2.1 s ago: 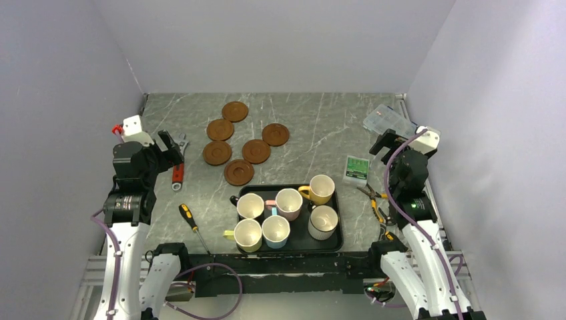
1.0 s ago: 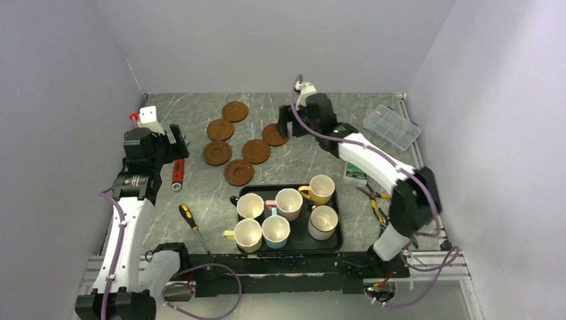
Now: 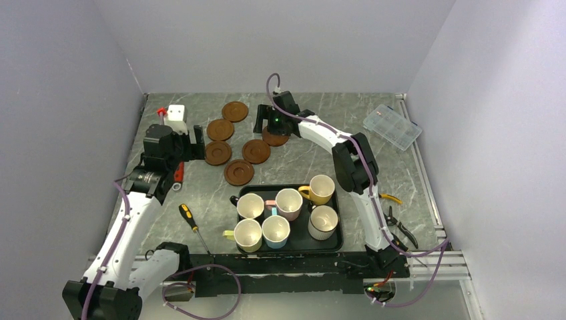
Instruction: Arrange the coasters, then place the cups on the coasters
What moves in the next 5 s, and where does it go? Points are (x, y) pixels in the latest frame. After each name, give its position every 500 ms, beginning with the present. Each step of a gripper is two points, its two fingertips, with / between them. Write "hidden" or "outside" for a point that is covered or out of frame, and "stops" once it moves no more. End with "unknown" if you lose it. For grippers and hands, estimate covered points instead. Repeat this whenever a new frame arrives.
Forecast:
brown round coaster: (275, 134) (275, 134) (275, 134) (277, 134) (279, 134) (287, 134) (296, 134) (299, 134) (299, 134) (301, 134) (321, 127)
robot's left gripper: (175, 141)/(203, 141) (188, 138)/(213, 135) (238, 123)/(256, 121) (255, 131)/(267, 129) (263, 133)/(275, 131) (274, 137)/(286, 136) (286, 140)/(298, 140) (268, 126)/(283, 125) (222, 125)/(240, 123) (219, 133)/(238, 130) (219, 131)/(237, 129)
robot's right gripper: (254, 131)/(274, 133) (259, 131)/(279, 134) (280, 126)/(301, 127) (300, 133)/(322, 135) (301, 138)/(322, 140) (302, 139)/(323, 141) (307, 140)/(327, 141) (307, 133)/(325, 132) (300, 134)/(316, 132) (304, 131)/(315, 130) (327, 126)/(336, 127)

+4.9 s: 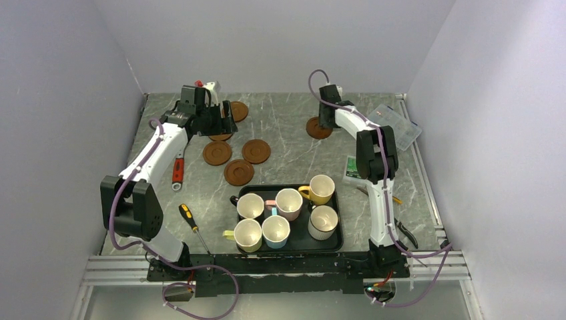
brown round coaster: (319, 127) (336, 123) (336, 123) (336, 123) (336, 123) (336, 123) (336, 123) (336, 123) (337, 123) (340, 123) (342, 123)
brown round coaster: (256, 151) (256, 151) (256, 151) (256, 151) (256, 151) (256, 151) (266, 148) (294, 137) (308, 127) (311, 125) (313, 123)
robot's right gripper: (324, 126)/(333, 127) (342, 123)/(351, 124) (334, 115)/(351, 118) (292, 118)/(313, 116) (256, 149)/(275, 142) (261, 151)/(277, 144) (267, 147)/(280, 143) (298, 135)/(309, 134) (313, 125)/(324, 126) (315, 122)/(326, 123) (319, 120)/(329, 121)

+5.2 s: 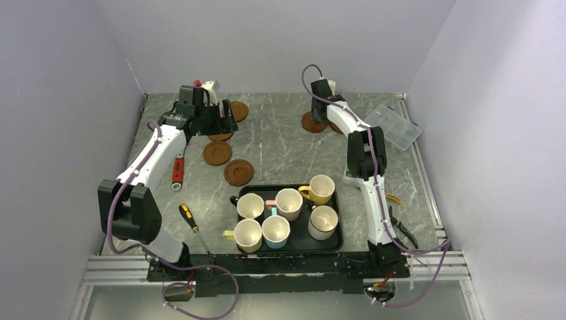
brown round coaster: (239, 172) (239, 172) (239, 172) (239, 172) (239, 172) (252, 164) (280, 151) (305, 150) (320, 148) (328, 146) (330, 143)
robot's left gripper: (218, 130)/(238, 128) (218, 130)/(238, 128) (207, 126)/(228, 122) (204, 126)/(224, 121) stops
robot's right gripper: (318, 120)/(329, 121) (311, 114)/(325, 114) (261, 133)/(277, 130) (244, 157)/(261, 151) (240, 169)/(256, 162) (250, 161)/(263, 157) (293, 150)/(306, 149) (315, 150)/(327, 150) (330, 147)/(340, 149) (333, 146)/(343, 148) (336, 142)/(346, 144)

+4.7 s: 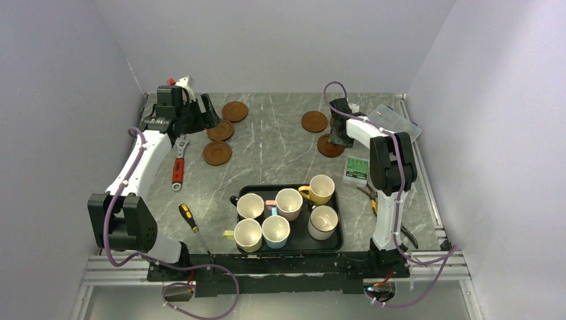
brown round coaster: (217, 153) (217, 153) (217, 153) (217, 153) (217, 153) (217, 153) (214, 153) (226, 154) (249, 153) (269, 151) (285, 149)
robot's left gripper: (199, 126)/(220, 120) (199, 126)/(220, 120) (199, 126)/(220, 120) (198, 125)/(219, 119) (197, 124)/(217, 118) (186, 123)/(207, 115) (183, 123)/(204, 115) stops
robot's right gripper: (336, 144)/(346, 146) (336, 141)/(345, 143) (336, 140)/(345, 142) (331, 127)/(348, 131) (263, 131)/(281, 129) (217, 155)/(233, 151) (208, 155)/(222, 151) (218, 153)/(232, 150) (258, 149)/(273, 148) (267, 142)/(290, 138) (273, 155)/(296, 151)

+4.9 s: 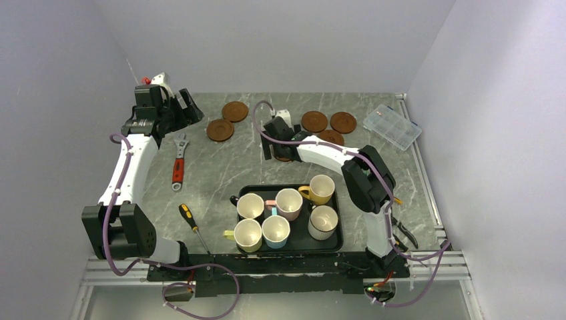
brown round coaster: (285, 149) (286, 149) (287, 148) (288, 139) (288, 131) (288, 128) stops
robot's left gripper: (181, 123)/(202, 114) (181, 123)/(203, 114) (181, 123)/(203, 114) (181, 123)/(203, 114) (181, 123)/(203, 114) (181, 123)/(203, 114) (181, 123)/(203, 114) (188, 128)/(208, 121) (214, 125)/(232, 121) (222, 132)/(239, 130) (225, 130)/(242, 130)
robot's right gripper: (271, 153)/(294, 148) (278, 159)/(298, 155) (280, 157)/(300, 155) (282, 146)/(301, 145) (282, 139)/(301, 138) (282, 136)/(300, 135) (281, 135)/(300, 134) (277, 136)/(300, 133) (289, 137)/(312, 136) (289, 150)/(311, 150) (288, 152)/(309, 152)

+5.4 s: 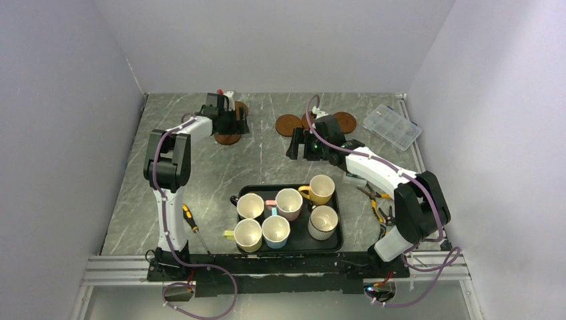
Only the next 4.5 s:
brown round coaster: (227, 133) (243, 141) (259, 149) (276, 156) (276, 156) (276, 156) (277, 156) (286, 155) (296, 153) (300, 150)
robot's left gripper: (233, 133)/(249, 132) (257, 147)/(272, 144) (279, 156)/(294, 154) (273, 142)/(291, 141) (218, 139)/(238, 134) (208, 138)/(230, 134) stops
robot's right gripper: (287, 153)/(309, 154) (286, 155)/(308, 156) (288, 156)/(310, 157) (290, 153)/(312, 152) (273, 156)/(297, 153) (262, 165)/(285, 161) (259, 162)/(276, 156) (264, 157)/(274, 153) (285, 152)/(295, 150) (288, 148)/(298, 146)

